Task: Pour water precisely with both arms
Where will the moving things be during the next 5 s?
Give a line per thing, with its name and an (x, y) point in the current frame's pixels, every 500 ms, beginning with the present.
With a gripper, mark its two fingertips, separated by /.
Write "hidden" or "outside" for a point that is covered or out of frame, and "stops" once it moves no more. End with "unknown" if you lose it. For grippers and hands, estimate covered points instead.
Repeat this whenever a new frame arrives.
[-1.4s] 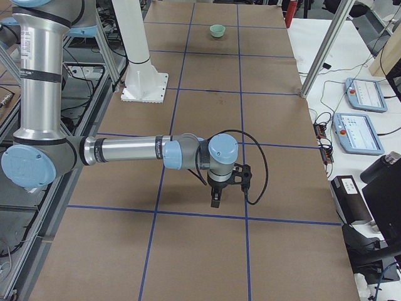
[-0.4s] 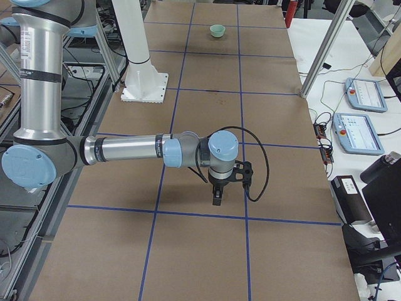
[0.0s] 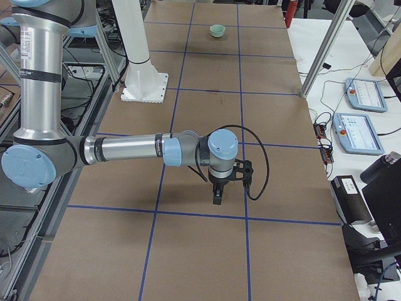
pale green bowl: (217, 31) (217, 31) (217, 31) (217, 31) (217, 31) (218, 31) (220, 32) (224, 32) (236, 32) (237, 51) (237, 70)
robot's left gripper: outside (223, 4)/(224, 9) (220, 16)/(221, 20) (216, 23)/(217, 28) (214, 25)/(215, 29) (214, 27)/(214, 30) (215, 30)/(216, 30) (218, 31)/(218, 31) (230, 28)/(230, 28) (238, 41)/(239, 41) (231, 69)/(231, 70)

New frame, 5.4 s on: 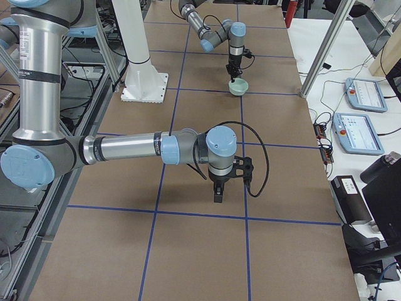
robot's left gripper: (230, 83)/(230, 84) (229, 85)/(229, 85) (229, 80)/(232, 82) (231, 66)/(240, 70) (233, 61)/(242, 65) (228, 49)/(236, 54) (224, 31)/(228, 38) stops
robot's right gripper: (219, 176)/(218, 198) (220, 176)/(219, 198) (222, 173)/(222, 195) (232, 162)/(231, 182) (217, 137)/(212, 153) (199, 125)/(192, 138) (197, 122)/(191, 135) (193, 121)/(189, 134) (191, 126)/(186, 140) (190, 135)/(186, 149) (190, 138)/(187, 152)

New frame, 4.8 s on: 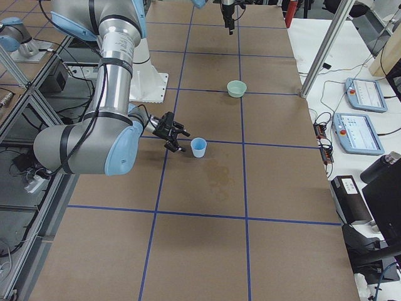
robot's right gripper: (190, 137)/(186, 151) (191, 140)/(188, 153) (191, 141)/(188, 154) (191, 142)/(188, 155) (193, 142)/(190, 155) (194, 141)/(192, 154) (196, 142)/(193, 155) (198, 142)/(195, 155) (200, 146)/(196, 158) stops

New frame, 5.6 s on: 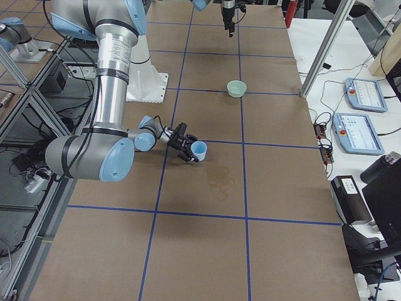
light blue cup: (199, 150) (206, 143) (214, 133) (221, 107) (226, 85) (226, 86) (226, 88) (227, 88) (228, 87) stops
robot's left gripper: (223, 32)/(227, 39) (223, 32)/(227, 39) (224, 32)/(228, 38) (225, 30)/(228, 37) (228, 24)/(228, 32) (228, 20)/(227, 28) stops
robot's right gripper: (203, 149)/(199, 161) (208, 144)/(206, 153) (217, 131)/(217, 140) (226, 99)/(229, 106) (226, 83)/(231, 89) (227, 83)/(232, 89) (227, 85)/(233, 90) (226, 89)/(232, 93) (227, 88)/(233, 92) (227, 86)/(234, 90) (227, 86)/(235, 89)

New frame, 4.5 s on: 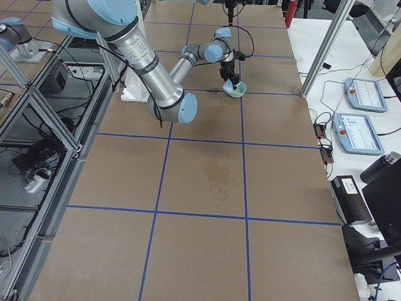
light blue cup: (230, 86) (230, 84) (230, 83) (229, 83) (226, 84) (226, 82) (228, 78) (229, 77) (230, 77) (226, 105) (222, 139)
robot's right gripper: (227, 86)/(234, 90) (227, 86)/(235, 89) (228, 84)/(236, 86) (226, 86)/(234, 87) (224, 88)/(232, 87) (223, 86)/(231, 86) (225, 81)/(233, 81) (228, 75)/(234, 78) (229, 75)/(231, 83) (236, 104)/(234, 113) (230, 139)/(227, 149)

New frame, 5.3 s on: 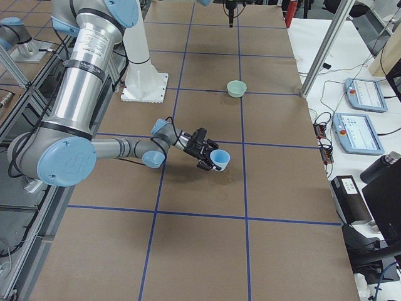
light blue cup: (219, 160) (214, 171) (211, 176) (208, 179) (206, 179) (205, 180) (204, 181) stops
robot's right gripper: (225, 158)/(221, 169) (220, 172)/(217, 184) (216, 174)/(213, 185) (212, 177)/(209, 189) (209, 178)/(207, 189) (209, 178)/(206, 189) (208, 177)/(206, 189) (208, 175)/(205, 191) (206, 178)/(203, 195) (206, 175)/(204, 192) (206, 168)/(205, 185)

